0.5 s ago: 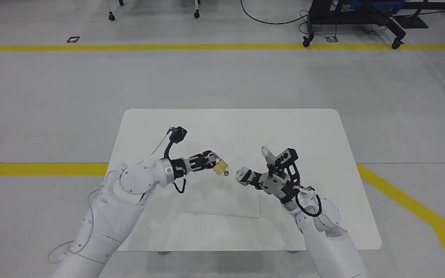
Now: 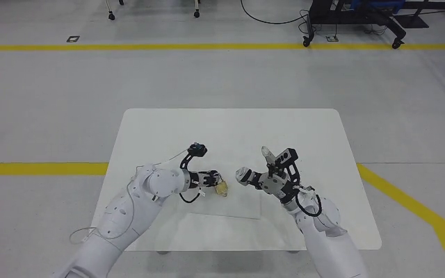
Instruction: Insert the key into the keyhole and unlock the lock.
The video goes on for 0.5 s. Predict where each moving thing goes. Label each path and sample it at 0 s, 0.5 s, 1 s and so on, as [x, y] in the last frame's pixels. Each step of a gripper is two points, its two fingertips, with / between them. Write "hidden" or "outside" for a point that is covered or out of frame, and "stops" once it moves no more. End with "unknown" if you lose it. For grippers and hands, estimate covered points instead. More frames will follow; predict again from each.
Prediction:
robot's left gripper: [219, 178]/[221, 178] [170, 139]/[188, 136]

